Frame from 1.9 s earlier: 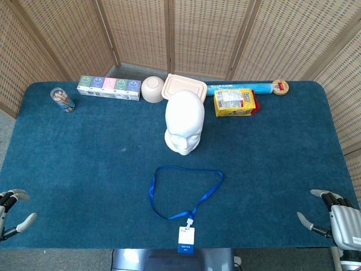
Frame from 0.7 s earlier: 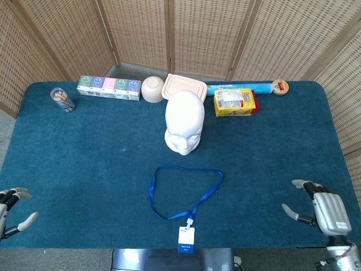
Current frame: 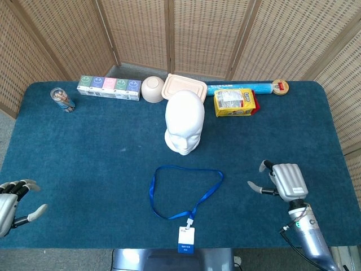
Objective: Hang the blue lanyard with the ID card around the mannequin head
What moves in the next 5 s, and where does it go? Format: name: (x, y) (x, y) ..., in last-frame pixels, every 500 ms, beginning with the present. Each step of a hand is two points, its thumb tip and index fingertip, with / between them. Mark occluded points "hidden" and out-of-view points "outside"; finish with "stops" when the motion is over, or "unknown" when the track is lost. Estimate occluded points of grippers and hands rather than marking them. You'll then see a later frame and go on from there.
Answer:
left robot hand: (46, 205)/(39, 190) (53, 201)/(46, 185) (55, 201)/(47, 185) (56, 200)/(48, 185) (56, 200)/(48, 185) (55, 200)/(48, 185) (54, 199)/(47, 184) stops
right robot hand: (248, 182)/(261, 171) (234, 183)/(245, 173) (228, 182)/(238, 173) (221, 181)/(230, 172) (217, 178)/(225, 170) (215, 176)/(224, 168) (214, 175)/(223, 167) (213, 175)/(222, 167) (217, 173)/(223, 168) (218, 172)/(222, 168) (217, 171)/(220, 168)

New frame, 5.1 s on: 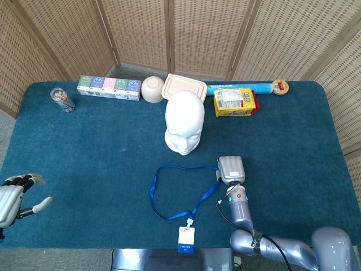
left robot hand: (51, 198)/(45, 184) (60, 195)/(52, 180) (89, 178)/(78, 163) (117, 166)/(103, 157) (135, 166)/(121, 158) (140, 170)/(133, 161) (146, 171)/(141, 163) (155, 172)/(149, 164) (161, 174)/(155, 165) stops
right robot hand: (217, 171)/(219, 168) (215, 172)/(217, 169) (213, 174)/(215, 171) (211, 175)/(214, 172) (211, 176)/(213, 173) (211, 176)/(214, 174) (212, 177)/(215, 174) (213, 176)/(216, 174) (215, 176)/(217, 174) stops

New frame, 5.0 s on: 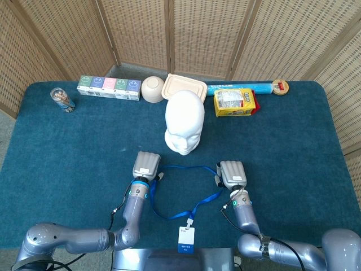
blue lanyard with ID card: (185, 209) (185, 209) (185, 209) (185, 209) (185, 208) (183, 206) (181, 203) (179, 201) (178, 191) (176, 174) (174, 163)
left robot hand: (162, 173)/(157, 166) (162, 173)/(157, 166) (162, 173)/(156, 166) (158, 166)/(156, 165) (155, 164)/(153, 163) (147, 161)/(145, 159) (143, 159)/(141, 157) (141, 157)/(138, 155) (138, 152)/(133, 152) (134, 143)/(129, 145) (132, 134)/(127, 135)
right robot hand: (217, 176)/(219, 174) (217, 176)/(219, 174) (217, 176)/(219, 173) (216, 176)/(219, 173) (216, 176)/(218, 173) (214, 175)/(217, 173) (214, 174)/(216, 172) (210, 173)/(213, 171) (210, 169)/(213, 167) (213, 160)/(215, 158) (211, 147)/(214, 145)

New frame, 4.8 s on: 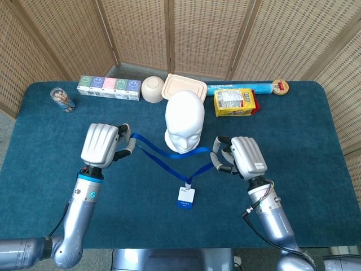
blue lanyard with ID card: (175, 170) (173, 154) (172, 140) (173, 133) (175, 128) (178, 126) (180, 124) (179, 122) (179, 120) (180, 122) (187, 123)
left robot hand: (133, 139)/(128, 140) (130, 127)/(125, 129) (129, 116)/(124, 118) (130, 108)/(125, 109) (132, 100)/(127, 102) (136, 97)/(131, 99) (138, 96)/(133, 99) (138, 93)/(132, 97) (135, 92)/(129, 97) (137, 94)/(132, 98) (140, 95)/(135, 99)
right robot hand: (212, 153)/(215, 151) (210, 139)/(213, 137) (210, 126)/(213, 123) (215, 115)/(218, 113) (219, 104)/(223, 102) (220, 98)/(224, 96) (219, 93)/(222, 91) (218, 90)/(221, 88) (219, 88)/(222, 86) stops

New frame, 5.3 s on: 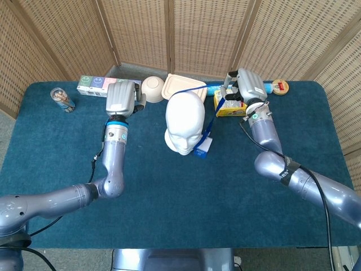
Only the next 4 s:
blue lanyard with ID card: (196, 124) (197, 123) (190, 134) stops
left robot hand: (144, 95)/(139, 99) (148, 102)/(139, 102) (146, 102)/(135, 102) (130, 107)/(118, 107) (104, 125)/(93, 122) (76, 152)/(65, 149) (47, 178)/(34, 175) (29, 199)/(15, 198) (21, 209)/(6, 208)
right robot hand: (222, 88)/(226, 86) (224, 94)/(227, 92) (222, 91)/(226, 89) (234, 90)/(237, 88) (257, 101)/(259, 99) (281, 131)/(284, 129) (301, 159)/(304, 158) (314, 179)/(318, 179) (320, 188)/(325, 189)

